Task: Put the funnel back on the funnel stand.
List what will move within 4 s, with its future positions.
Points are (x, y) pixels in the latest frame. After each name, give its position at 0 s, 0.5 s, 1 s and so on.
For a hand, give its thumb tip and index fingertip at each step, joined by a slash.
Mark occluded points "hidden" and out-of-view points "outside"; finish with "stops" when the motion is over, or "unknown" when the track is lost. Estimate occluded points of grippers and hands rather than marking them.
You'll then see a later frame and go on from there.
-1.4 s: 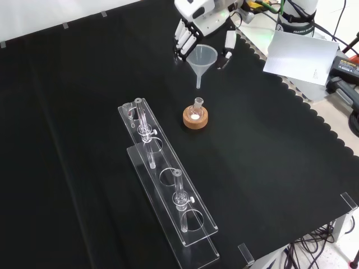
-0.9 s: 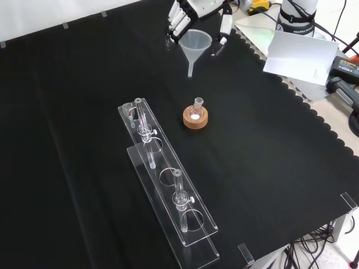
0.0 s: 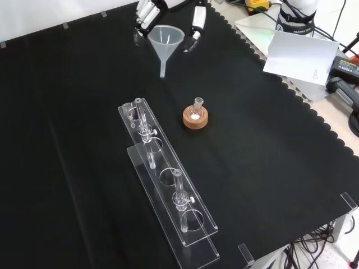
translucent plastic funnel: (165, 44) (156, 57) (146, 70) (139, 81) (136, 90) (135, 99) (134, 105) stops
five-fingered robot hand: (185, 51)/(137, 43) (176, 64)/(127, 58) (166, 77)/(117, 72) (159, 88)/(110, 85) (157, 97)/(109, 95) (156, 104)/(107, 103) (161, 105)/(108, 105) (168, 93)/(112, 91) (179, 65)/(121, 55)

